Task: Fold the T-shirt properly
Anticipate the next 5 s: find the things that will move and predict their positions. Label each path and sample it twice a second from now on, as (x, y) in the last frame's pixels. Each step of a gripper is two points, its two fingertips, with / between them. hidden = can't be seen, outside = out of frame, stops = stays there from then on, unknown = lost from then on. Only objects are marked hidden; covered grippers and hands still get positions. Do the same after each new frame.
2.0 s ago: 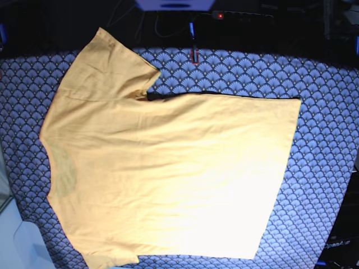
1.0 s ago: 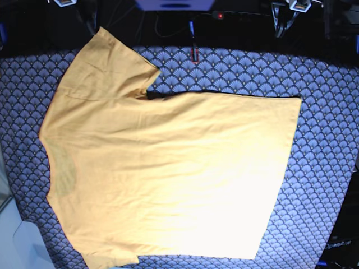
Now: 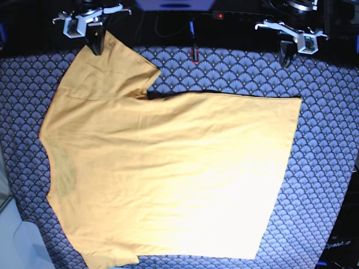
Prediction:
robot's left gripper: (282, 66)/(281, 65) (286, 82)/(285, 82) (287, 83)/(286, 83) (287, 82)/(285, 82) (287, 81)/(285, 81) (287, 78)/(285, 78) (287, 80)/(285, 80) (297, 81)/(295, 81) (300, 98)/(289, 98) (308, 95)/(293, 97) (308, 93)/(296, 96)
robot's right gripper: (101, 53)/(100, 54) (83, 65)/(76, 65) (79, 63)/(69, 63) (64, 62)/(55, 61) (83, 60)/(73, 60) (84, 62)/(75, 61) (82, 60)/(81, 60) (77, 64)/(76, 64) (78, 62)/(77, 62) (76, 63)/(75, 63) (75, 63)/(74, 63)

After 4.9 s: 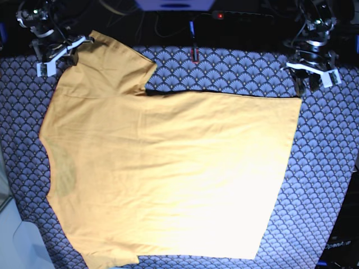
yellow T-shirt: (160, 161) (159, 161) (159, 161) (159, 161) (159, 161) (159, 161) (160, 167) (160, 173) (160, 179) (161, 186) (162, 192)
robot's left gripper: (310, 92)/(297, 95) (315, 93)/(305, 99) (312, 97)/(303, 104) (303, 105)/(295, 111) (302, 103)/(294, 110) (298, 105)/(297, 106) (307, 108)/(307, 109) (310, 112)/(309, 113) (309, 133)/(309, 133) (315, 155)/(314, 155) (300, 170)/(299, 171)
robot's right gripper: (76, 63)/(75, 63) (74, 63)/(73, 63) (73, 63)/(72, 63) (73, 63)/(72, 63) (71, 61)/(70, 62) (71, 61)/(70, 61) (59, 72)/(58, 72) (54, 86)/(53, 86) (46, 112)/(45, 112) (52, 138)/(51, 139) (46, 166)/(45, 166)

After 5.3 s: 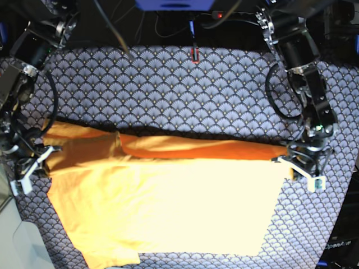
robot's left gripper: (294, 178)/(293, 178) (293, 193)/(292, 193) (291, 203)/(290, 203) (291, 206)/(290, 206) (291, 209)/(290, 209) (293, 208)/(289, 208) (299, 197)/(284, 199) (293, 167)/(272, 168) (303, 162)/(282, 164) stops
robot's right gripper: (47, 173)/(46, 174) (62, 174)/(62, 174) (54, 187)/(53, 187) (58, 190)/(57, 190) (56, 190)/(55, 190) (57, 188)/(52, 189) (59, 172)/(54, 173) (59, 144)/(47, 148) (43, 139)/(29, 138) (49, 134)/(36, 131) (53, 136)/(40, 133)

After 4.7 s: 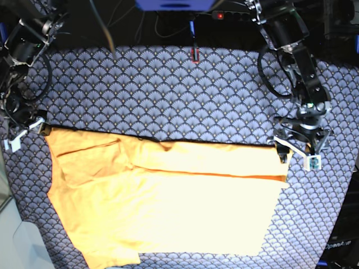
robot's left gripper: (303, 160)/(281, 162) (303, 160)/(282, 162) (305, 163)/(283, 165) (302, 154)/(281, 156) (305, 148)/(287, 155) (292, 158)/(275, 165) (292, 158)/(274, 165) (295, 156)/(278, 164) (288, 155)/(281, 158) (296, 151)/(290, 155) (296, 151)/(287, 156)
robot's right gripper: (49, 133)/(36, 130) (57, 135)/(44, 132) (54, 138)/(50, 137) (52, 137)/(51, 137) stops

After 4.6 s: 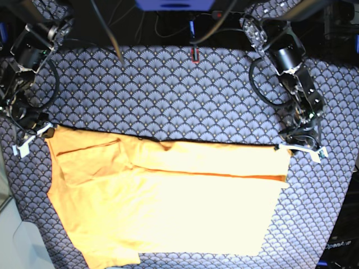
yellow T-shirt: (164, 197) (164, 197) (164, 197) (164, 195) (163, 183) (164, 166) (163, 154) (163, 146) stops
robot's left gripper: (295, 151)/(289, 155) (296, 150)/(284, 158) (295, 153)/(281, 162) (287, 155)/(285, 156) (294, 141)/(293, 141) (304, 123)/(303, 124) (301, 104)/(300, 104) (301, 98)/(300, 98) (302, 95)/(301, 95) (303, 91)/(302, 91) (303, 92)/(302, 92)
robot's right gripper: (53, 135)/(52, 135) (53, 134)/(52, 134) (53, 134)/(52, 134) (53, 134)/(52, 134) (44, 124)/(42, 124) (41, 98)/(40, 98) (39, 82)/(38, 82) (42, 73)/(41, 73) stops

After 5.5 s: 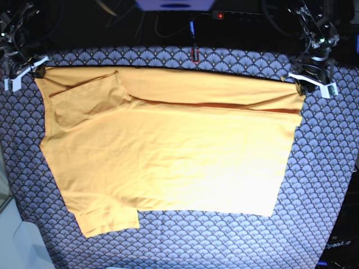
robot's left gripper: (307, 91)/(301, 93) (314, 89)/(296, 95) (318, 90)/(300, 96) (317, 95)/(298, 100) (315, 94)/(296, 99) (317, 96)/(298, 100) (317, 97)/(297, 101) (308, 102)/(308, 102) stops
robot's right gripper: (43, 73)/(41, 73) (46, 74)/(37, 73) (46, 74)/(36, 72) (47, 73)/(34, 71) (36, 66)/(24, 63) (29, 70)/(15, 69) (48, 84)/(44, 84) (69, 79)/(67, 79) (72, 84)/(70, 84) (87, 99)/(85, 99) (76, 132)/(74, 132)

